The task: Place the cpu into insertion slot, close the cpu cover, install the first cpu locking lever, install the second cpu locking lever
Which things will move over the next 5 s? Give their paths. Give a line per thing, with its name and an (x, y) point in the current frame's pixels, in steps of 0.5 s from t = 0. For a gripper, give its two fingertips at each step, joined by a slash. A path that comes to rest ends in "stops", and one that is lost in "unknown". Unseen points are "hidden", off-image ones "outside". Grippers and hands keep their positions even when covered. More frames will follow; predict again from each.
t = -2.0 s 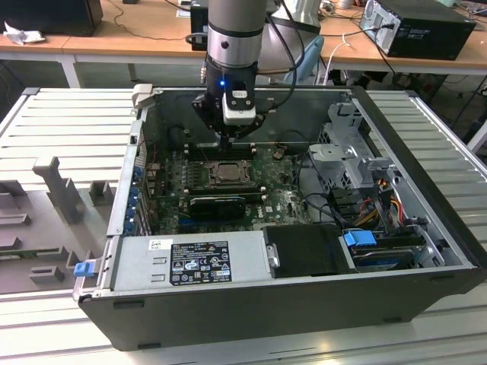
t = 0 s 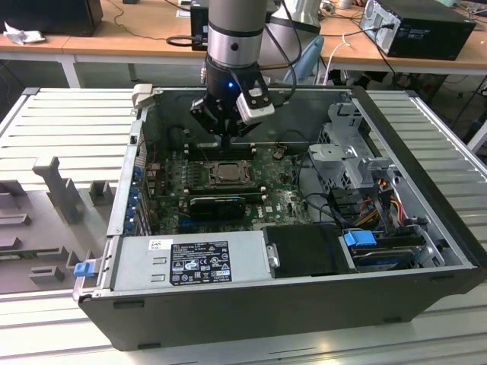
first metal cpu locking lever: (202, 152) (202, 152) (202, 152) (202, 152) (202, 152) (202, 152) (204, 152) (213, 153) (222, 154) stops
gripper: (225, 151)/(225, 151) (225, 151)/(224, 151) (224, 151)/(223, 151) (214, 148)/(213, 148) (199, 149)/(198, 149) (187, 150)/(187, 150) (188, 146)/(188, 146) (195, 144)/(195, 144) (211, 144)/(211, 144) (219, 144)/(219, 144) (221, 142)/(220, 143)

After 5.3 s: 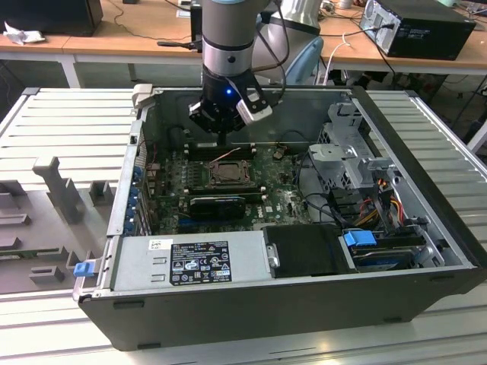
gripper: (222, 145)/(221, 145) (222, 146)/(221, 146) (223, 147)/(223, 147) (224, 149)/(224, 149) (226, 150)/(225, 150) (229, 149)/(229, 149) (230, 150)/(229, 150) (230, 152)/(230, 152) (232, 153)/(231, 153) stops

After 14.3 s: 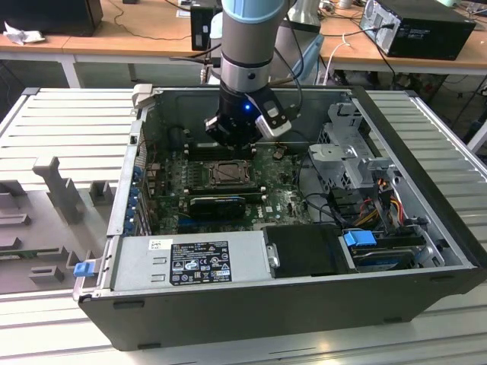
gripper: (236, 157)/(236, 157) (236, 155)/(236, 155) (237, 155)/(236, 155) (237, 157)/(236, 157) (237, 156)/(237, 156) (237, 153)/(237, 153) (238, 156)/(237, 156) (238, 159)/(238, 159) (238, 161)/(238, 161) (238, 167)/(238, 167) (235, 172)/(235, 172)

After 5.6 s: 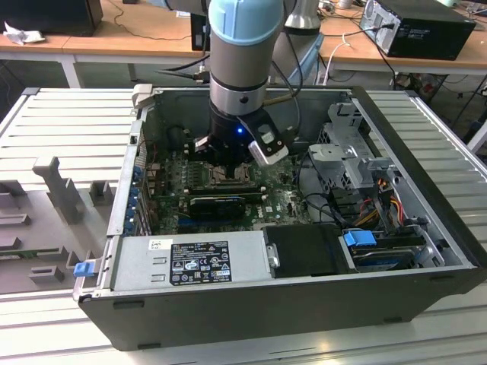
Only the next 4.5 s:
gripper: (230, 175)/(230, 175) (225, 178)/(225, 178) (220, 181)/(220, 181) (213, 181)/(212, 181) (212, 184)/(212, 184) stops

